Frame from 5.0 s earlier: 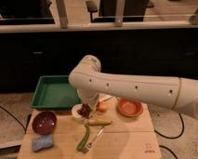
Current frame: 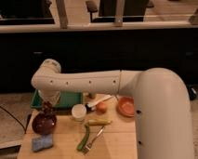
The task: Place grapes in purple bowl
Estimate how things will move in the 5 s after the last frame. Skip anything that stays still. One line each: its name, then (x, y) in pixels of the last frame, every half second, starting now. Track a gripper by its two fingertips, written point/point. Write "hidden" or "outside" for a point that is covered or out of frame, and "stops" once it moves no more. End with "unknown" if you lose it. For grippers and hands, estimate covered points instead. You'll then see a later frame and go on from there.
bunch of red grapes: (47, 109) (46, 109) (45, 110) (44, 111) (43, 112) (42, 113) (41, 114) (40, 115) (38, 116) (37, 116) (36, 117)
robot's right gripper: (50, 105)/(48, 105) (47, 107)/(46, 106) (45, 108)/(44, 108) (43, 110)/(41, 109) (40, 111)/(38, 110) (39, 112)/(37, 111) (38, 112)/(36, 111) (37, 112)/(35, 112) stops

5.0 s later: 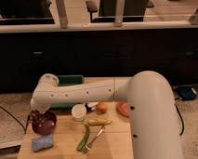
robot's right gripper: (37, 113)/(35, 113) (37, 113)/(35, 113) (37, 113)/(35, 113) (37, 113)/(36, 112) (38, 113)/(36, 112) (38, 113)/(37, 112) (38, 113)/(37, 112) (39, 113)/(37, 112) (39, 113)/(38, 112) stops

